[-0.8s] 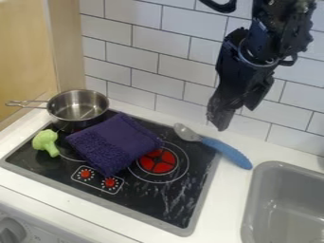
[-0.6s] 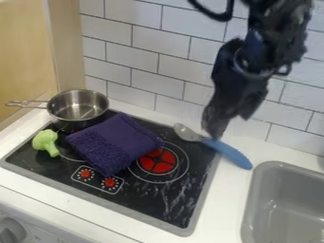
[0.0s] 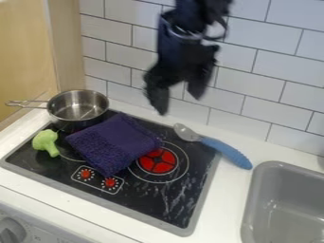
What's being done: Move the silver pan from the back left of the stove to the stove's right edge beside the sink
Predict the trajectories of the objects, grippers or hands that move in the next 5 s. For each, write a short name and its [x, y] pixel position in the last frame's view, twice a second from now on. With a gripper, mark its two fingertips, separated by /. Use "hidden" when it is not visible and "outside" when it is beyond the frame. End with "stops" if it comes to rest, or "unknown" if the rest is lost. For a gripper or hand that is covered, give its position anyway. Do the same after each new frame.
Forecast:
silver pan: [75, 110] [75, 110] [75, 110] [75, 110] [75, 110] [75, 110] [73, 112] [71, 114] [79, 104] [89, 92] [120, 86]
black robot gripper: [162, 114]/[196, 99] [110, 99]/[149, 90] [91, 94]/[130, 90] [90, 92]/[128, 90] [83, 101]/[118, 99] [83, 114]/[115, 111] [91, 114]/[112, 112] [98, 115]/[108, 114] [109, 103]/[117, 103] [121, 90]/[128, 89] [152, 84]/[160, 84]

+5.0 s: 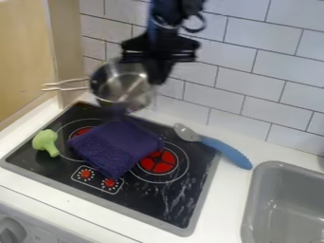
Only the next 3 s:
silver pan: [120, 86] [169, 113] [200, 143] [211, 170] [214, 176] [217, 178] [217, 178]
black robot gripper: [152, 84]/[160, 84] [203, 113]/[211, 114] [235, 147]/[243, 148] [245, 177]/[254, 179] [245, 182]/[265, 188] [244, 180]/[279, 190] [245, 175]/[290, 186]

